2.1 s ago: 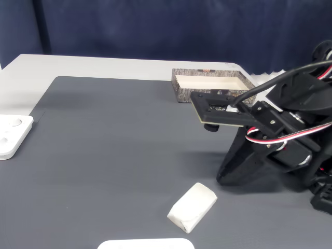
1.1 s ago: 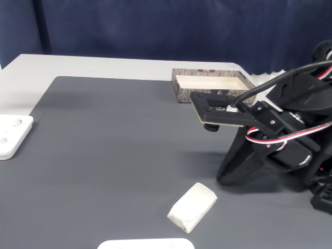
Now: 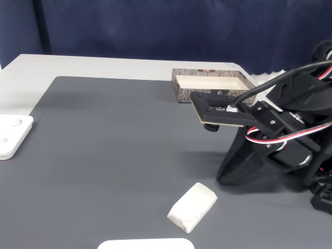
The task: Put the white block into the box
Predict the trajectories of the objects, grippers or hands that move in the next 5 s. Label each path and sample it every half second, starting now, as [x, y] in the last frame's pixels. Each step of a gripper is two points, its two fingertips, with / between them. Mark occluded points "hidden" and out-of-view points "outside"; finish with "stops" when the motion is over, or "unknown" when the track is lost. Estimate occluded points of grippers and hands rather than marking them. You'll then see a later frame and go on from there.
gripper: [224, 185]/[224, 184] [224, 185]/[224, 184] [230, 177]/[230, 177] [237, 171]/[237, 171] [223, 180]/[223, 179] [193, 198]/[193, 198] [196, 196]/[196, 196] [193, 194]/[194, 194] [192, 194]/[200, 178] [187, 192]/[204, 170] [176, 192]/[195, 173]

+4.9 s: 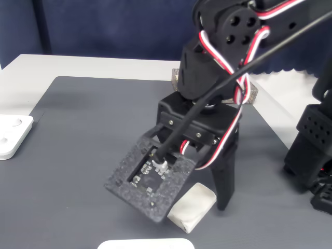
white block: [192, 207] [192, 207] [192, 207] [192, 207] [189, 206] [191, 204] [203, 182] [206, 141] [213, 96] [230, 60] [213, 74]
gripper: [176, 193]/[196, 173] [177, 197]/[195, 178] [177, 205]/[195, 184] [173, 208]/[191, 187] [174, 210]/[185, 195] [181, 209]/[189, 196] [195, 192]/[204, 182] [195, 145]/[205, 141] [201, 94]/[212, 98] [223, 52]/[229, 58] [207, 63]/[212, 69]

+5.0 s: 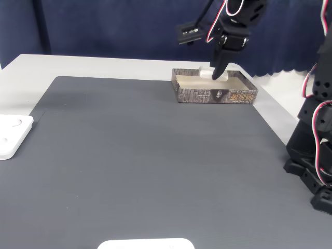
white block: [213, 74] [211, 76] [209, 77] [213, 84] [213, 85] [209, 87] stops
gripper: [207, 63]/[212, 69] [204, 67]/[209, 72] [201, 69]/[207, 74] [205, 76]/[210, 81] [207, 74]/[212, 81] [201, 72]/[208, 81] [191, 44]/[198, 51] [183, 62]/[191, 64] [214, 143]/[214, 141] [251, 180]/[251, 180] [231, 186]/[231, 186]

